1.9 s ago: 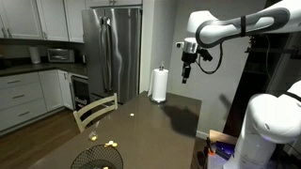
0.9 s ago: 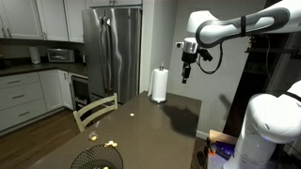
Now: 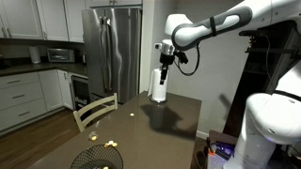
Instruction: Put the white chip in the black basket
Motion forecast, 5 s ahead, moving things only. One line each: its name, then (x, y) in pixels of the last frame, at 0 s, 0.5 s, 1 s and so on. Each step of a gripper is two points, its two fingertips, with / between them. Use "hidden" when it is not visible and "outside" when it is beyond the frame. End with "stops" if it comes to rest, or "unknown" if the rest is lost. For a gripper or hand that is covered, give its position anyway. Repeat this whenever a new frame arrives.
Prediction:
gripper: (163, 77)/(162, 84) (149, 81)/(146, 87) (141, 84)/(138, 90) (138, 91)/(133, 95) (136, 96)/(131, 100) (132, 102)/(126, 105) (133, 107)/(127, 111) (134, 109)/(128, 113) (134, 112)/(128, 115) (133, 113)/(130, 115) (135, 114)/(132, 115)

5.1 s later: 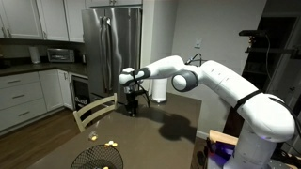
white chip: (132, 115) (132, 115) (132, 115) (129, 114) (123, 111) (115, 111) (111, 112) (111, 124) (108, 133) (105, 142) (105, 149)
gripper: (135, 114)/(132, 116) (135, 114)/(134, 115) (134, 114)/(134, 114) (131, 113)/(131, 113) (126, 110)/(126, 110) (117, 109)/(117, 110) (114, 111)/(113, 111) (114, 122)/(114, 122) (112, 132)/(112, 132) (109, 138)/(109, 139) (108, 145)/(108, 146)

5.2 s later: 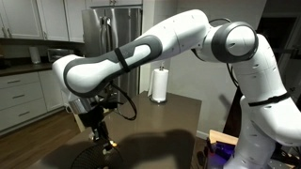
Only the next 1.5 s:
white chip: (105, 152) (105, 153) (107, 158) (110, 167)

